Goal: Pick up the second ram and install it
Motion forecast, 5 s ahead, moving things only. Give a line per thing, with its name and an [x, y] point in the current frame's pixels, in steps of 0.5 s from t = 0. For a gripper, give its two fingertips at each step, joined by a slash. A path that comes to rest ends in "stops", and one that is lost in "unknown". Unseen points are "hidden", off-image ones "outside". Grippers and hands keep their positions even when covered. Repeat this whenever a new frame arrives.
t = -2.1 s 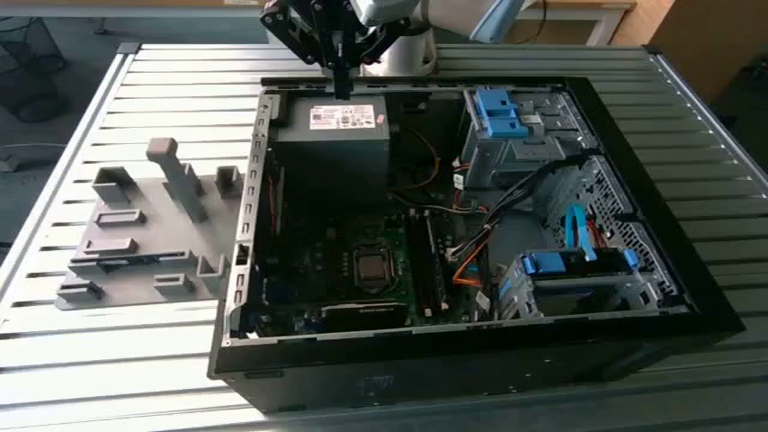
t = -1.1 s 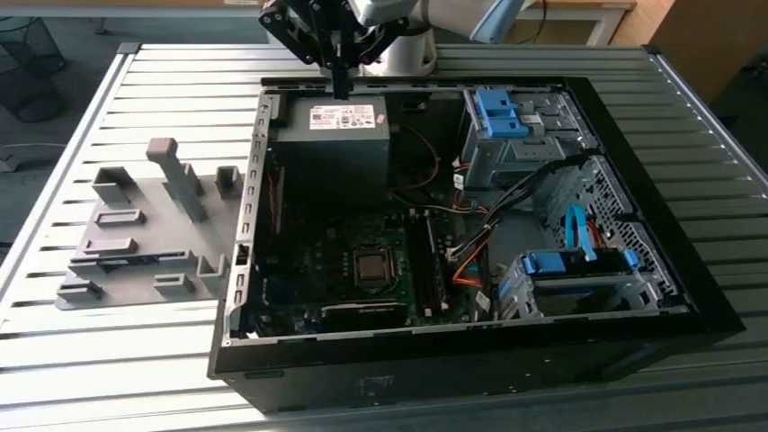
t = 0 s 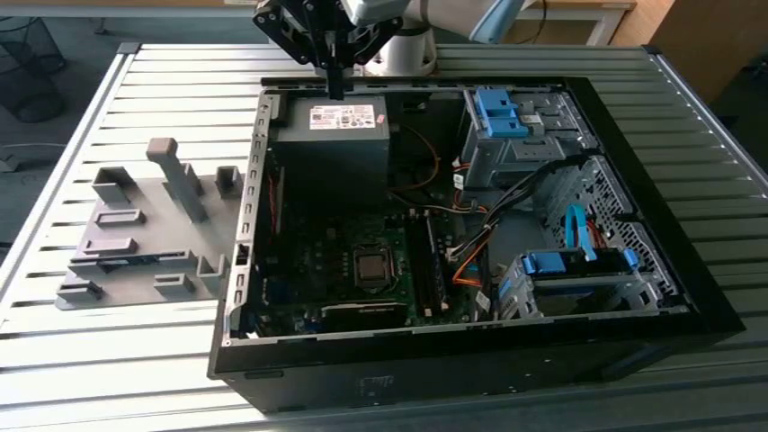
gripper: [339, 101]/[339, 101] [336, 101]/[336, 101] [334, 101]/[333, 101] [331, 101]/[330, 101] [328, 101]/[328, 101] [325, 101]/[325, 101] [321, 101]/[320, 101] [314, 101]/[314, 101] [307, 101]/[307, 101] [300, 101]/[299, 101] [292, 101]/[291, 101]

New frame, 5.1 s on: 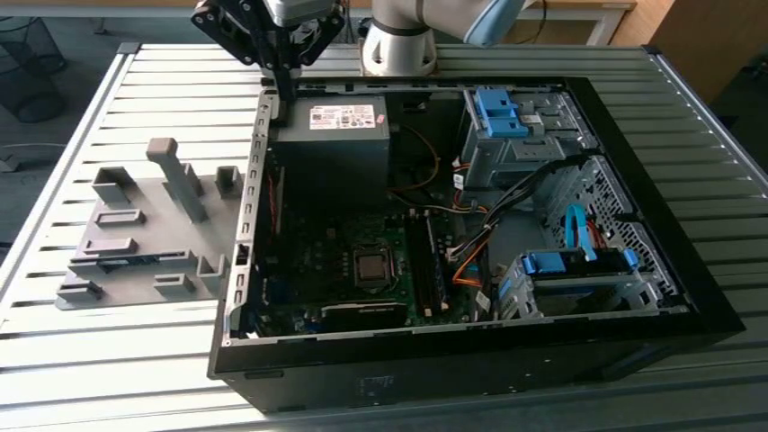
gripper: [291, 101]/[290, 101] [283, 102]/[282, 102] [274, 102]/[274, 102] [267, 102]/[266, 102] [261, 102]/[261, 102] [257, 102]/[256, 102] [252, 102]/[251, 102] [247, 102]/[247, 102] [243, 102]/[242, 102] [238, 102]/[237, 102] [231, 103]/[231, 103]

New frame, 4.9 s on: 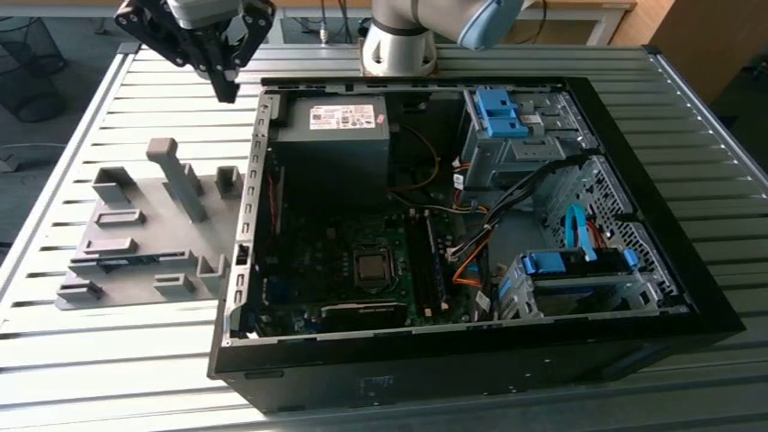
gripper: [233, 103]/[232, 103] [226, 107]/[226, 107] [218, 108]/[218, 108] [210, 109]/[209, 109] [201, 109]/[201, 109] [193, 110]/[192, 110] [186, 110]/[185, 110] [176, 111]/[175, 111] [166, 113]/[166, 113] [157, 121]/[156, 121] [143, 125]/[143, 125]

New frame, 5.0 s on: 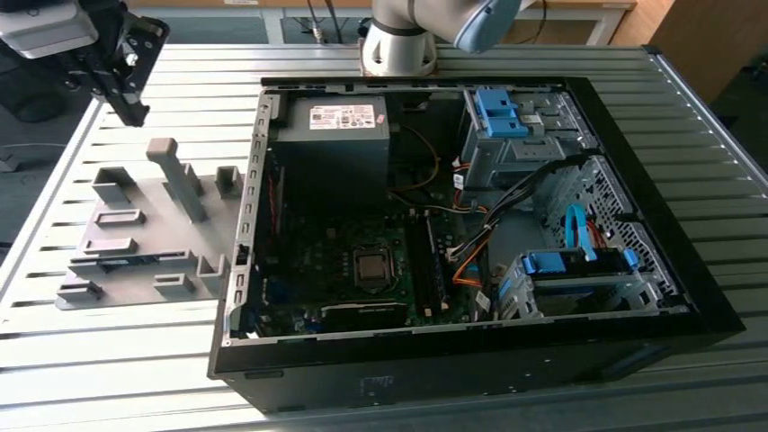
gripper: [143, 125]/[143, 125] [133, 126]/[132, 126] [121, 126]/[120, 126] [107, 126]/[107, 126] [106, 126]/[105, 126] [106, 126]/[105, 126] [99, 127]/[98, 127] [90, 128]/[90, 128] [84, 131]/[83, 131] [75, 132]/[75, 132] [75, 132]/[74, 132]

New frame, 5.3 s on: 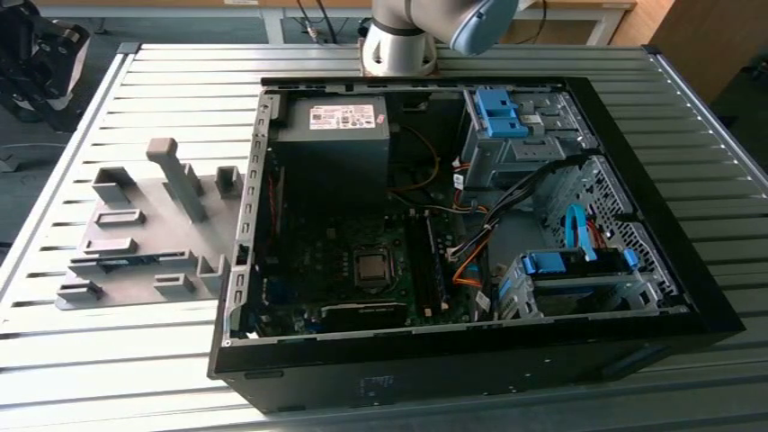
gripper: [74, 132]/[74, 132] [73, 132]/[72, 132] [63, 133]/[63, 133] [53, 138]/[52, 138] [46, 153]/[45, 153] [52, 157]/[51, 157] stops

